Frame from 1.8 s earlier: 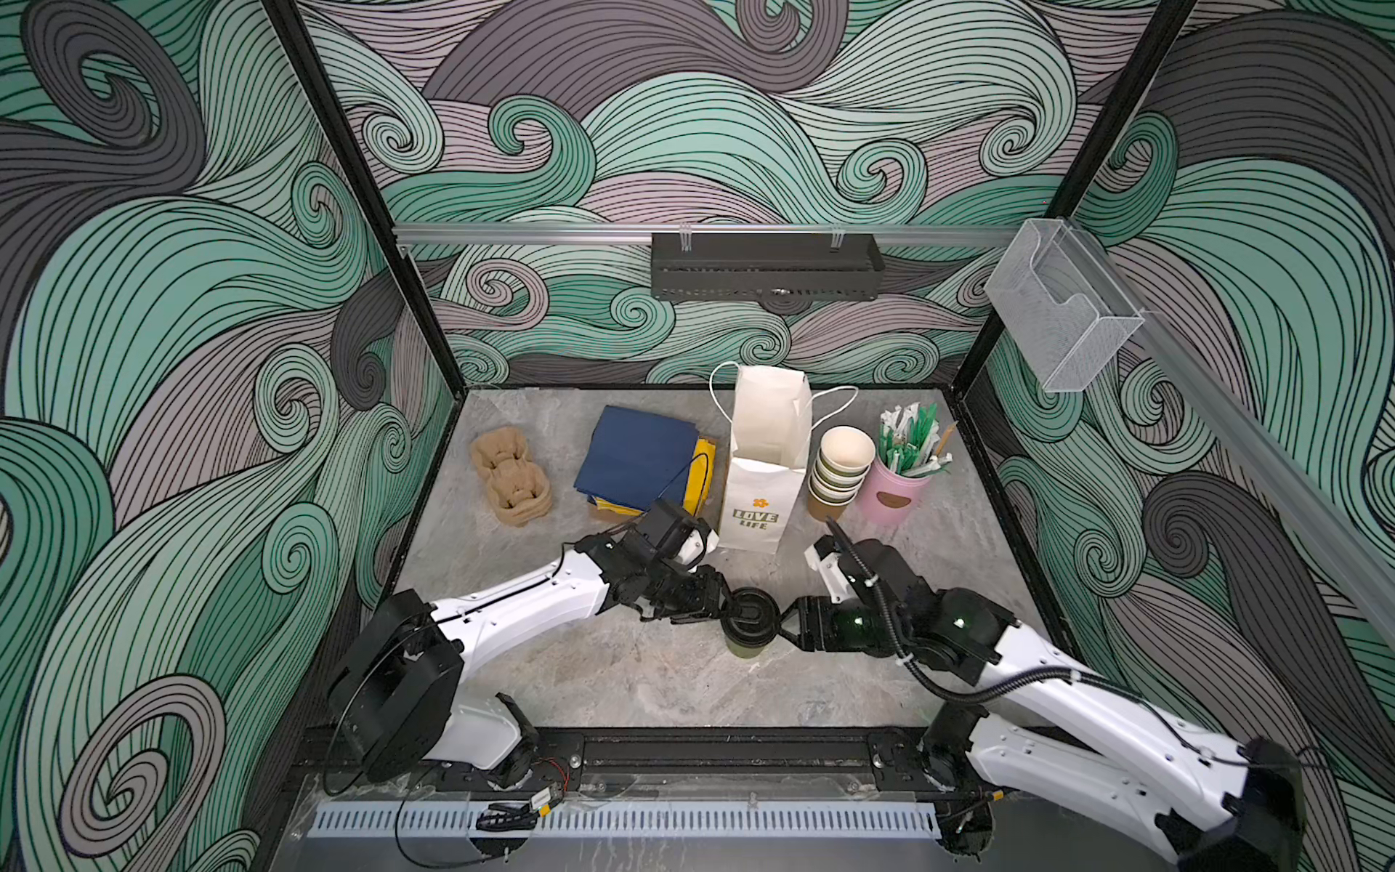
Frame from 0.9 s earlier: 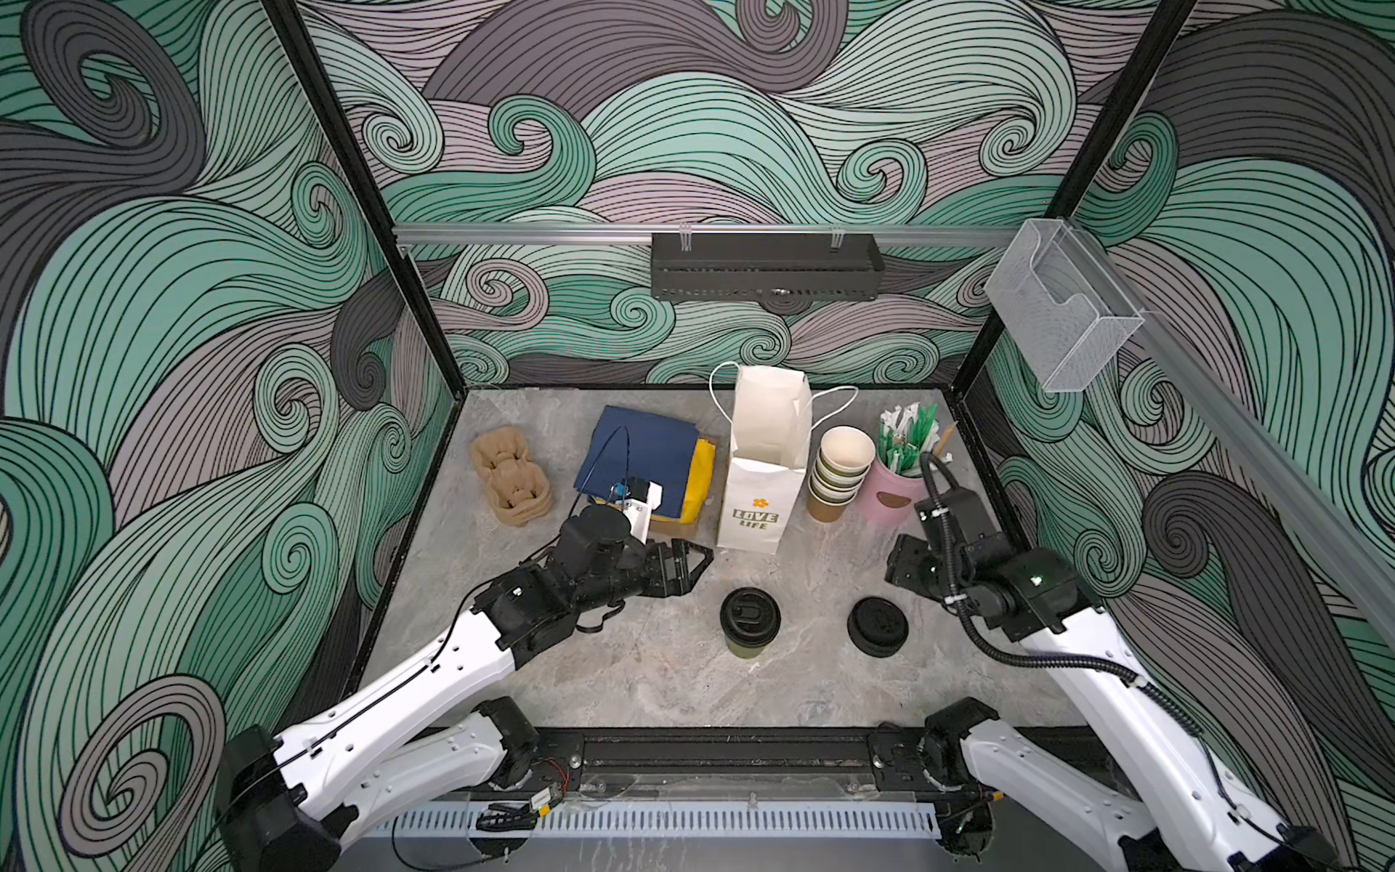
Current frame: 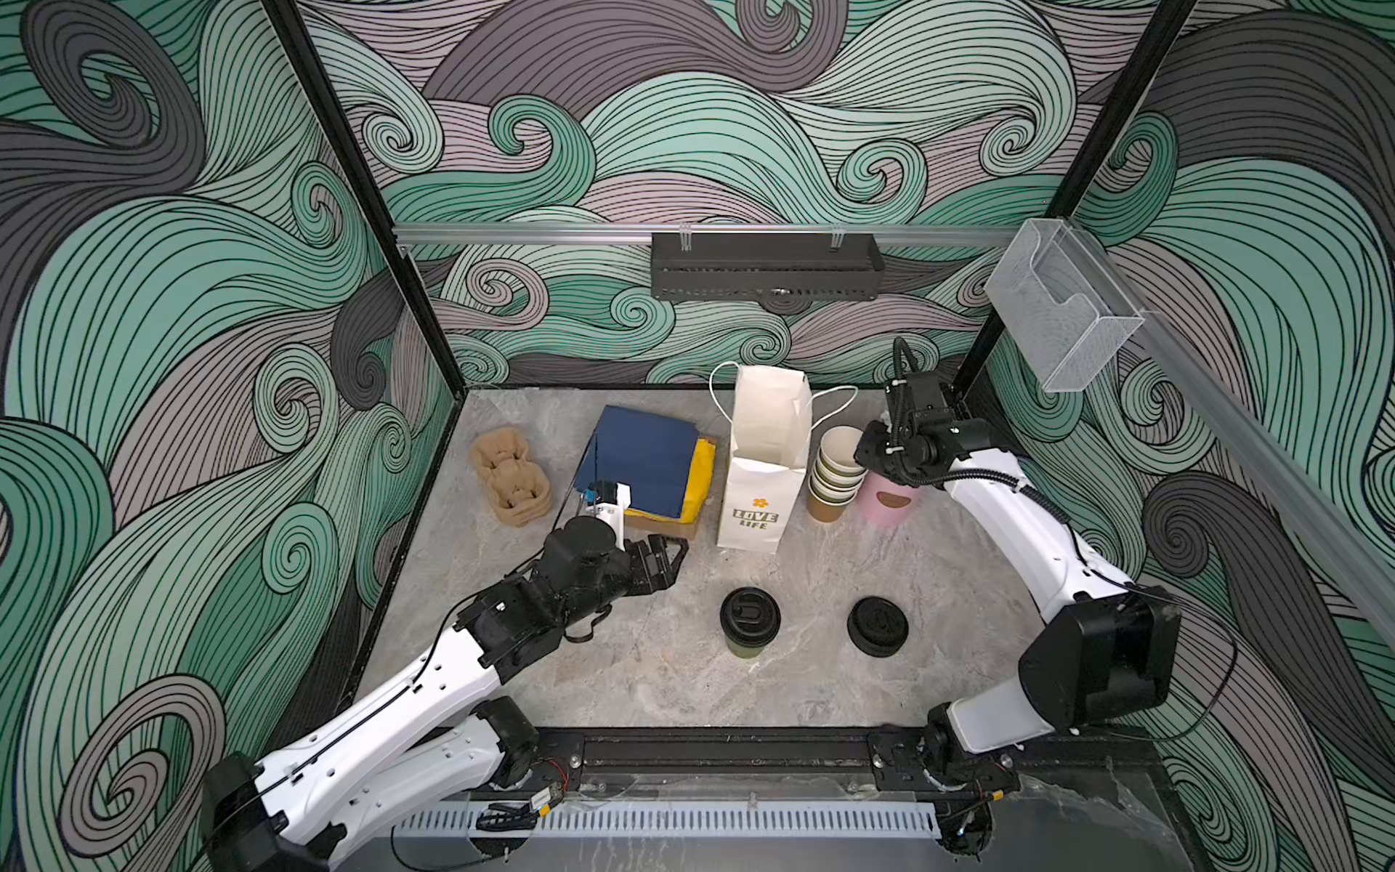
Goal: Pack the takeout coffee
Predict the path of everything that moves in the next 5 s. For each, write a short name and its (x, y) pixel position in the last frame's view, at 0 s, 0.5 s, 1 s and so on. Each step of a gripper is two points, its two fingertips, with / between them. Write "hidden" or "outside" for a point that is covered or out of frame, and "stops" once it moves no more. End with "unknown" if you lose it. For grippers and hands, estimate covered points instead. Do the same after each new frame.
green paper cup: (839, 460) (839, 460) (841, 455) (848, 439) (878, 459) (857, 536) (747, 588) (663, 618) (646, 622) stops
robot's left gripper: (648, 549)/(685, 543) (647, 548)/(684, 542) (647, 548)/(684, 542) (647, 548)/(684, 542) (647, 548)/(684, 542) (644, 545)/(683, 535) (592, 553)/(624, 531) (557, 594)/(581, 564) (550, 605)/(575, 574) (554, 606)/(580, 576) (566, 595)/(596, 569)
robot's right gripper: (862, 452)/(881, 461) (867, 452)/(873, 455) (871, 452)/(872, 452) (881, 437)/(882, 437) (915, 449)/(916, 449) (905, 533)/(906, 533) (777, 560)/(777, 560) (674, 591)/(674, 590) (663, 593)/(663, 592) (658, 601)/(670, 592) (686, 591)/(709, 575)

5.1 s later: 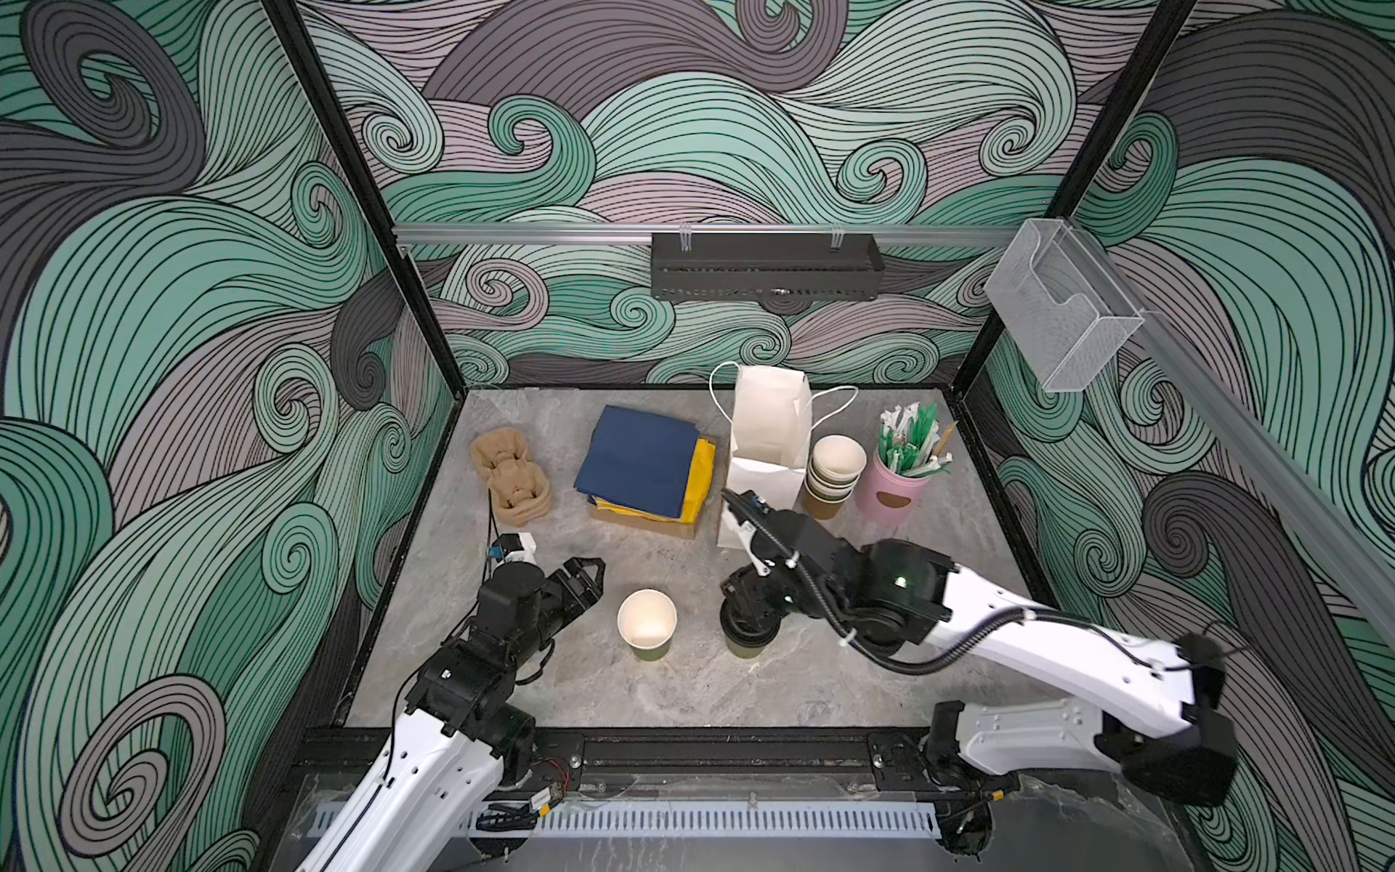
black cup lid: (878, 623) (878, 623) (878, 623) (877, 622) (876, 621) (878, 618) (863, 582) (769, 570) (676, 588) (661, 604) (646, 620)
robot's left gripper: (571, 588)/(602, 563) (580, 575)/(614, 553) (581, 573)/(615, 551) (582, 572)/(616, 550) (583, 572)/(617, 550) (582, 573)/(616, 550) (583, 576)/(617, 553) (560, 591)/(590, 561) (510, 597)/(542, 563) (526, 626)/(551, 590) (526, 627)/(552, 590)
robot's right gripper: (723, 588)/(747, 574) (871, 618)/(923, 632) (859, 613)/(907, 625) (854, 614)/(903, 624) (854, 612)/(900, 623) (859, 610)/(900, 620) (853, 582)/(895, 587) (752, 564)/(789, 546) (650, 610)/(679, 580) (634, 625)/(661, 594) (632, 636)/(659, 603)

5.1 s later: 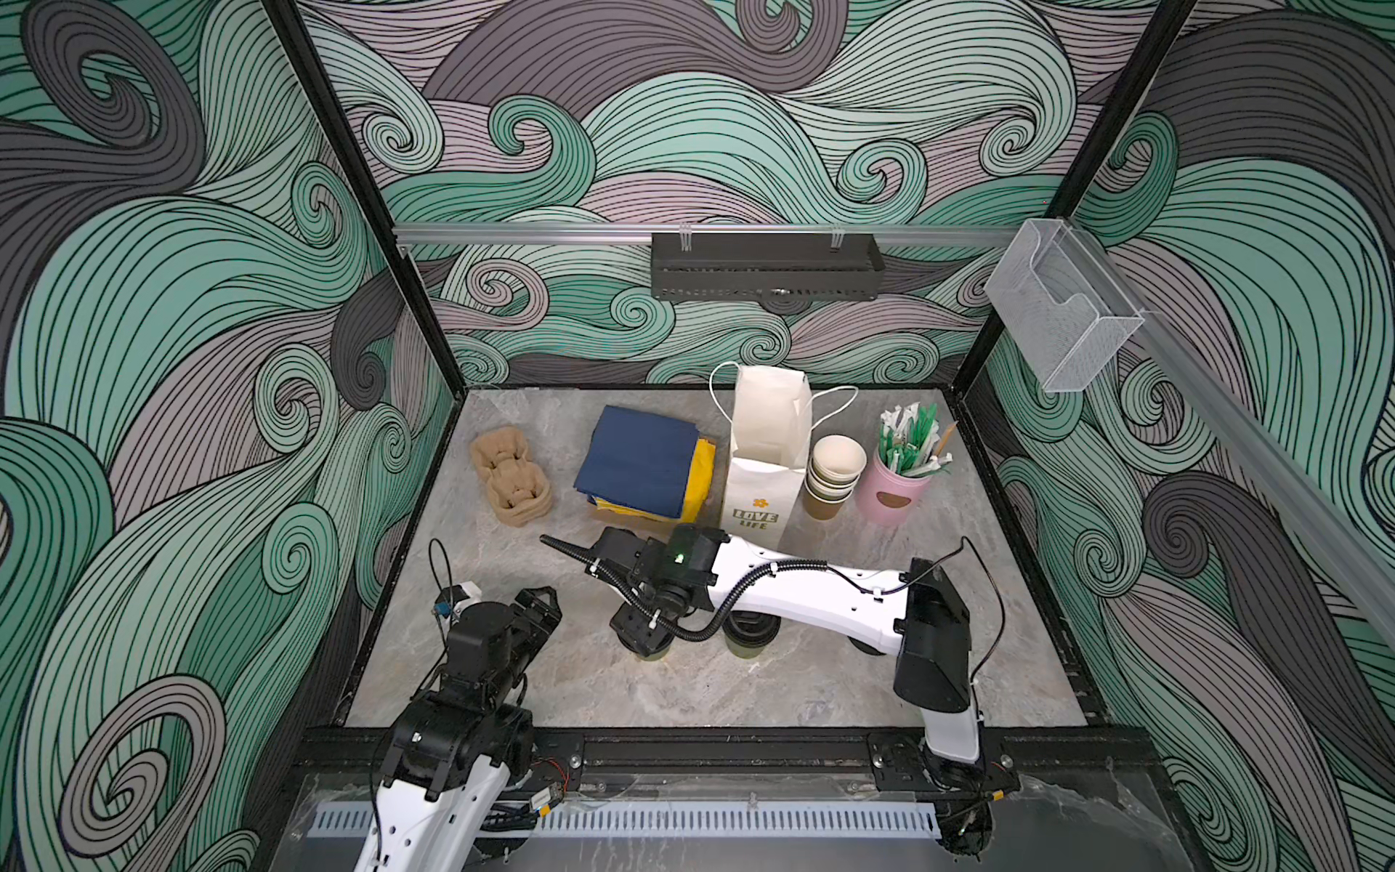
robot's left gripper: (526, 627)/(552, 590) (526, 627)/(552, 590) (526, 627)/(552, 590) (526, 627)/(552, 590) (528, 623)/(556, 587) (535, 622)/(563, 587) (575, 616)/(602, 586) (607, 625)/(627, 600) (616, 627)/(632, 605) stops

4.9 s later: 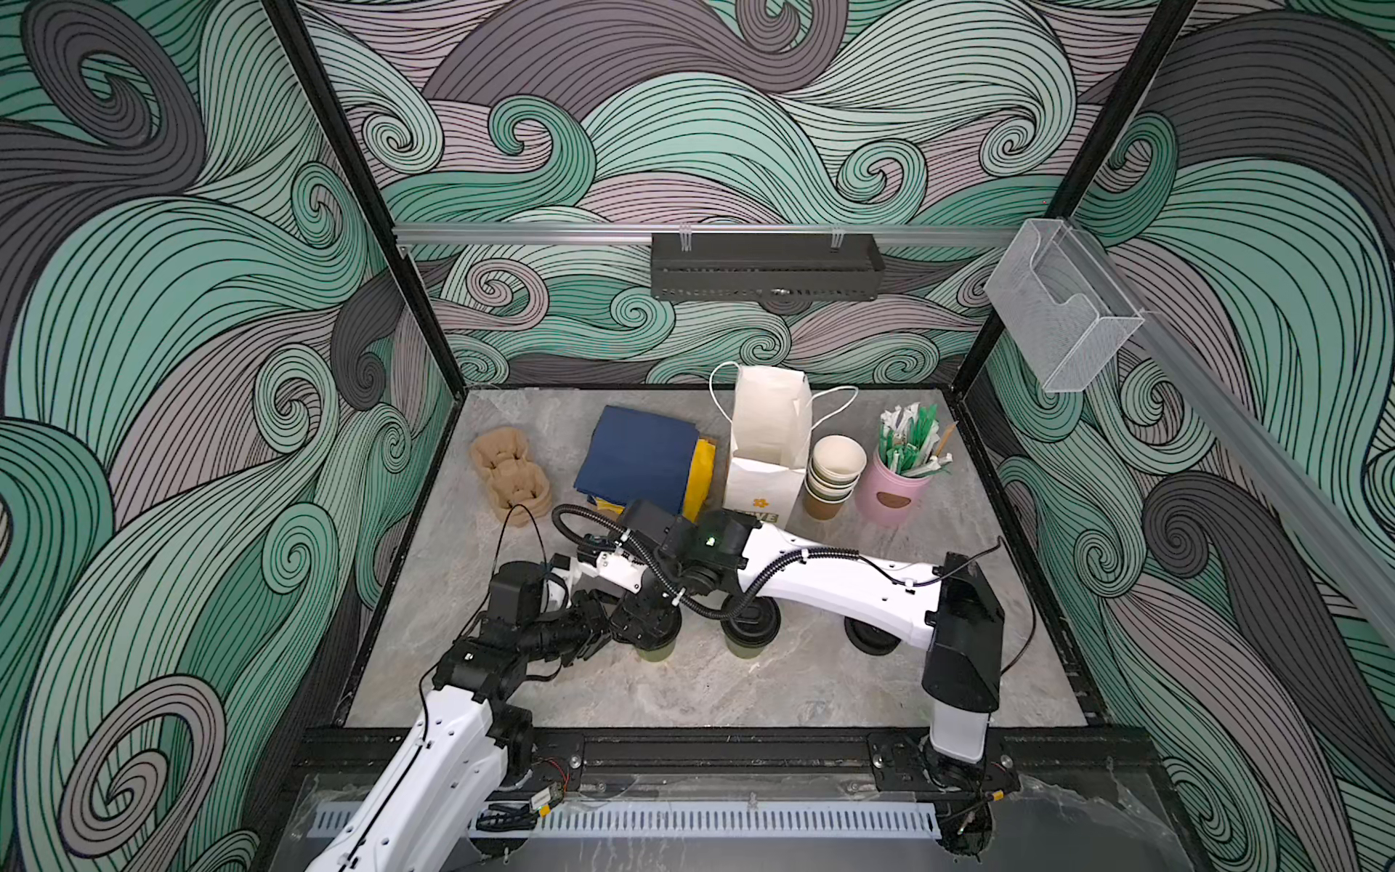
robot's right gripper: (616, 636)/(639, 587) (683, 608)/(705, 593) (681, 623)/(700, 614) (682, 626)/(695, 619) (682, 625)/(692, 621) (683, 625)/(692, 620) (683, 598)/(692, 595) (676, 605)/(683, 603) (677, 607)/(680, 606) (678, 607)/(684, 605) (665, 603)/(689, 594)

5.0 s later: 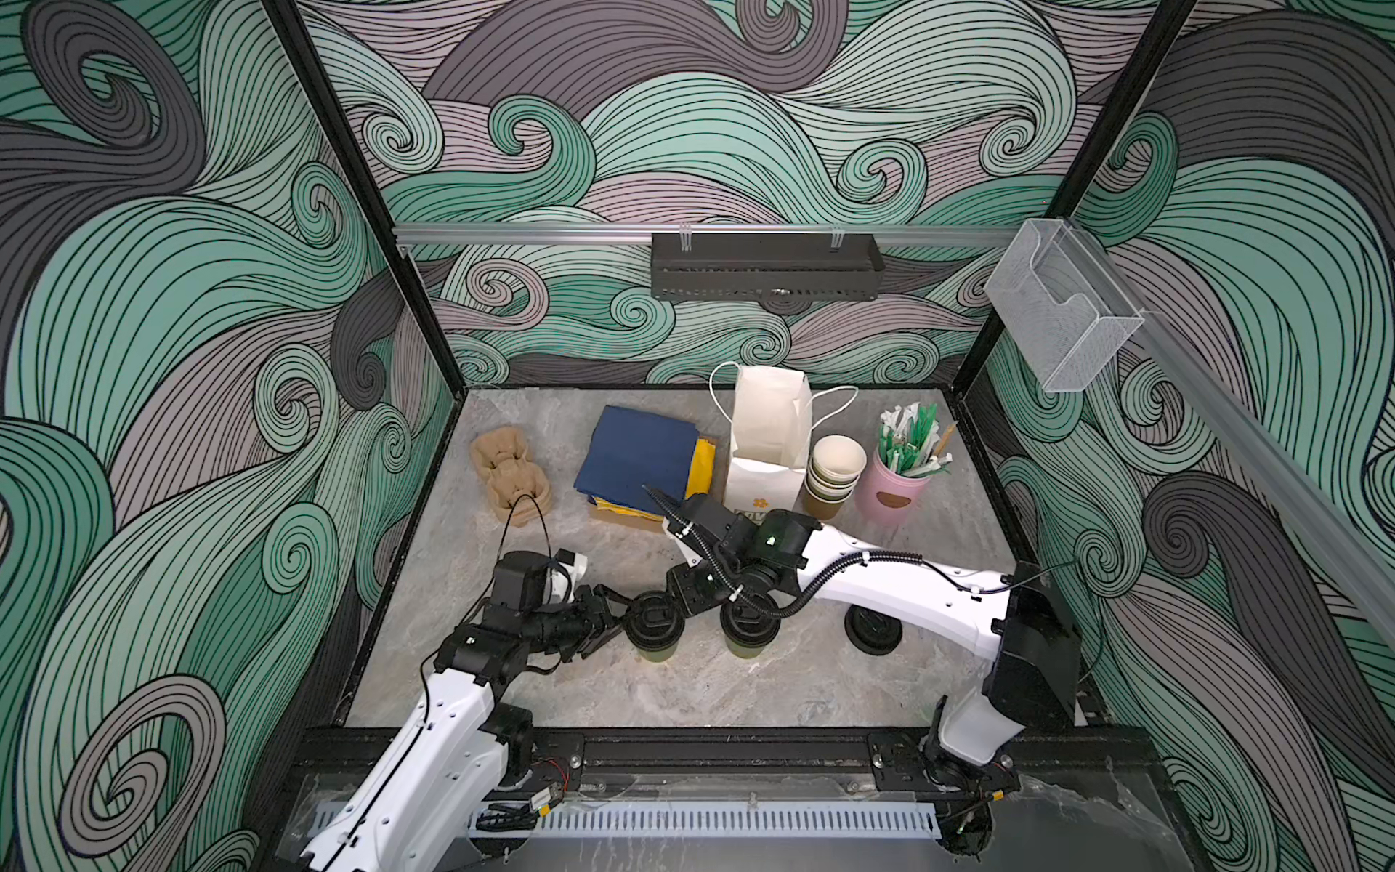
robot's left gripper: (625, 626)/(641, 608) (607, 607)/(628, 588) (616, 647)/(632, 635) (623, 638)/(635, 629) (624, 637)/(631, 632) (628, 633)/(633, 630) (627, 629)/(636, 624) (623, 614)/(632, 610) (600, 567)/(615, 561) (616, 508)/(632, 499) (612, 485)/(633, 475)
robot's right gripper: (667, 602)/(690, 593) (660, 611)/(688, 599) (659, 611)/(688, 599) (658, 614)/(686, 601) (659, 618)/(686, 606) (659, 618)/(686, 606) (659, 618)/(686, 606) (657, 617)/(686, 605) (676, 588)/(706, 571) (794, 557)/(829, 551) (789, 549)/(826, 540)

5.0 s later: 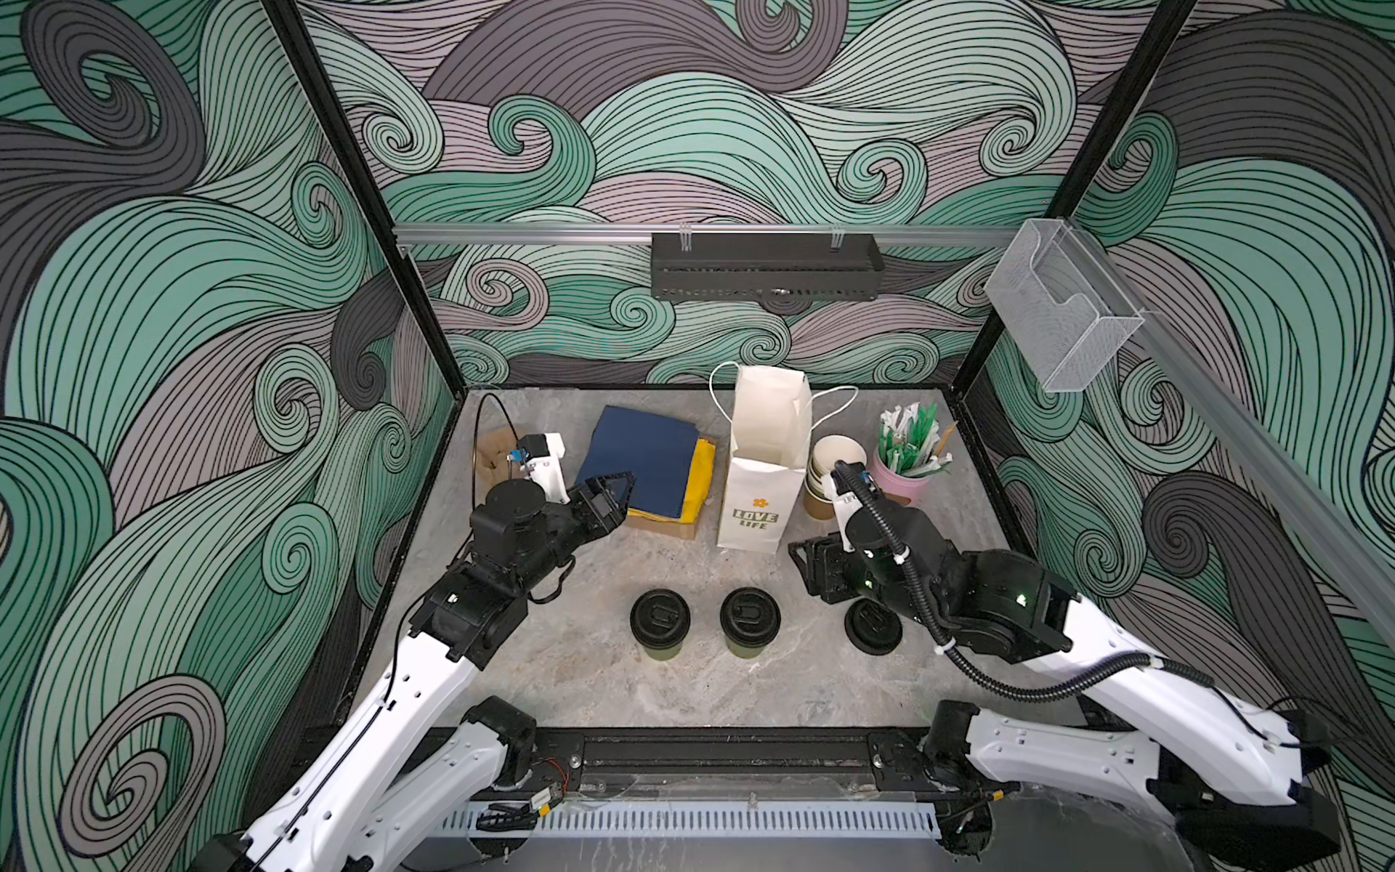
robot's left gripper: (612, 485)/(633, 475) (572, 436)/(598, 421) (516, 473)/(543, 452) (479, 467)/(510, 450) (490, 476)/(518, 463) (494, 468)/(519, 456) stops
robot's right gripper: (789, 549)/(826, 540) (752, 492)/(794, 472) (796, 408)/(853, 407) stops

